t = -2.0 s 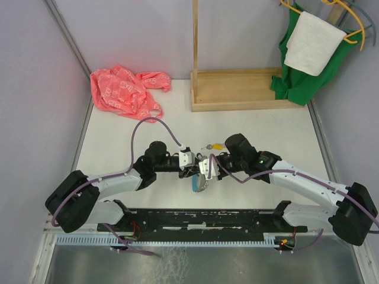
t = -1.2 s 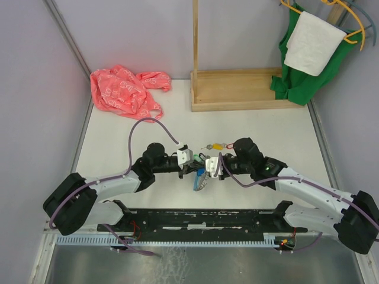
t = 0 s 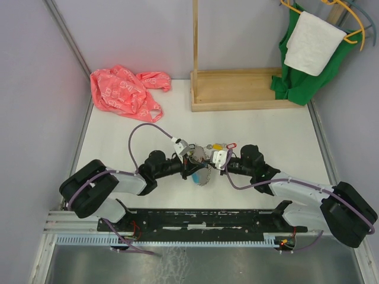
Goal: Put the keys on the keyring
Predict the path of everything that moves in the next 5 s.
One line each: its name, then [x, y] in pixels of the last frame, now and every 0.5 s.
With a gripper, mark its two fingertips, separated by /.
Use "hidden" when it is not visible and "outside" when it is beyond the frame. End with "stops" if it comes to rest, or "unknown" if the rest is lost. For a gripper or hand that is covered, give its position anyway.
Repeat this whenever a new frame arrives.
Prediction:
blue-handled keyring with tagged keys: [201, 167] [203, 171] [201, 175] [198, 179] stops
robot's left gripper: [204, 166]/[204, 166] [196, 168]/[198, 170] [192, 171]/[195, 174] [187, 177]/[190, 179] [183, 179]/[187, 181] [182, 180]/[185, 182] [182, 180]/[186, 182] [185, 176]/[189, 177] [192, 173]/[195, 176] [201, 172]/[202, 178] [204, 173]/[204, 179]
robot's right gripper: [203, 161]/[203, 161] [205, 161]/[205, 161] [208, 171]/[208, 171] [211, 181]/[211, 180] [210, 182]/[214, 178] [209, 182]/[212, 179] [210, 183]/[211, 182] [210, 177]/[210, 177] [211, 173]/[211, 173] [208, 174]/[208, 174] [208, 175]/[208, 175]

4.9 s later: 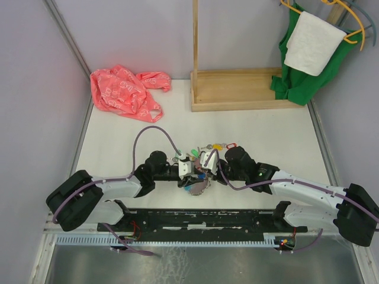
robot's left gripper: [203, 174]/[204, 180] [205, 174]/[205, 178] [206, 175]/[206, 175] [206, 174]/[206, 174] [205, 173]/[205, 173] [205, 173]/[205, 173] [201, 171]/[201, 171] [201, 172]/[201, 172] [199, 168]/[200, 169] [192, 170]/[195, 173] [192, 180]/[194, 183]
robot's right gripper: [208, 175]/[208, 175] [207, 176]/[207, 176] [208, 175]/[208, 175] [209, 177]/[210, 173] [208, 175]/[209, 171] [207, 174]/[207, 174] [207, 172]/[207, 172] [205, 172]/[205, 172] [202, 168]/[202, 168] [203, 172]/[203, 172] [207, 182]/[207, 182]

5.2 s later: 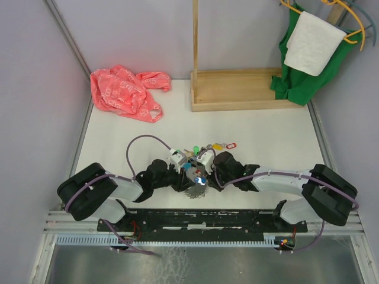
robot's left gripper: [192, 181]/[194, 183] [192, 181]/[194, 183] [192, 181]/[194, 183] [192, 181]/[194, 184] [192, 182]/[194, 184] [192, 182]/[194, 184] [191, 182]/[194, 184] [191, 181]/[193, 183] [190, 180]/[193, 182] [195, 174]/[197, 177] [199, 173]/[201, 178]
robot's right gripper: [209, 184]/[209, 184] [207, 182]/[209, 180] [208, 185]/[210, 182] [208, 182]/[208, 181] [206, 179]/[208, 177] [206, 181]/[208, 179] [208, 182]/[209, 179] [209, 180]/[211, 178] stops

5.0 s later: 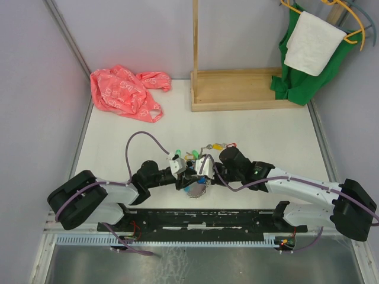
robot's left gripper: [199, 173]/[201, 178] [203, 176]/[204, 181] [206, 177]/[206, 177] [205, 174]/[205, 174] [204, 175]/[204, 175] [204, 175]/[204, 175] [203, 176]/[203, 176] [195, 172]/[195, 172] [194, 174]/[194, 175] [200, 170]/[201, 176] [205, 173]/[205, 180]

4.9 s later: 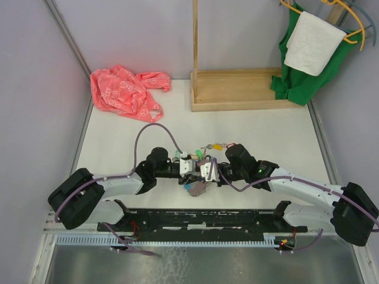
robot's left gripper: [204, 172]/[204, 179] [206, 175]/[205, 182] [206, 179]/[206, 179] [205, 178]/[205, 178] [205, 175]/[205, 175] [201, 165]/[204, 169] [193, 164]/[199, 168] [192, 164]/[196, 169] [201, 162]/[204, 167] [203, 165]/[206, 170] [206, 167]/[208, 170]
robot's right gripper: [209, 178]/[209, 178] [209, 178]/[209, 178] [209, 178]/[209, 178] [209, 175]/[209, 175] [205, 173]/[205, 173] [205, 169]/[205, 169] [204, 168]/[204, 168] [206, 168]/[206, 168] [206, 171]/[206, 171] stops

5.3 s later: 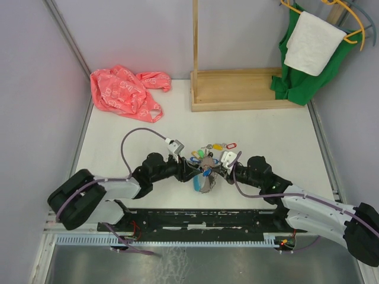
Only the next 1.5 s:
blue-handled keyring with tagged keys: [205, 174] [216, 174] [224, 174] [224, 174]
robot's left gripper: [195, 166]/[200, 171] [167, 153]/[179, 157] [139, 147]/[156, 146] [119, 148]/[138, 148]
robot's right gripper: [212, 168]/[212, 168] [230, 170]/[231, 170] [235, 161]/[255, 157] [259, 152]/[282, 150]

